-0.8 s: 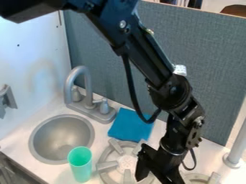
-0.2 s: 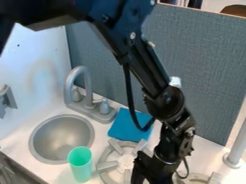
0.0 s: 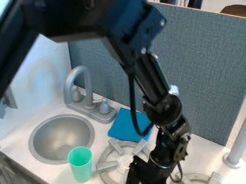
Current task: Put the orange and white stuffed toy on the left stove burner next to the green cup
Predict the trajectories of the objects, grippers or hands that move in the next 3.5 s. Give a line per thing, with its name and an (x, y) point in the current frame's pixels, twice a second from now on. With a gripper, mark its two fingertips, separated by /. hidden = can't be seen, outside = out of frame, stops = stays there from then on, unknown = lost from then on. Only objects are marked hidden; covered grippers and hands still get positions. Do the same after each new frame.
orange and white stuffed toy: hidden hidden (130, 182) (123, 171) (117, 160) (118, 160) stops
black robot gripper: (126, 183)/(154, 183) (130, 183)/(147, 183) (125, 183)/(141, 183) (116, 170)/(130, 176) (109, 158)/(121, 169) (108, 158)/(123, 169) (108, 156)/(127, 166) (115, 154)/(135, 167)

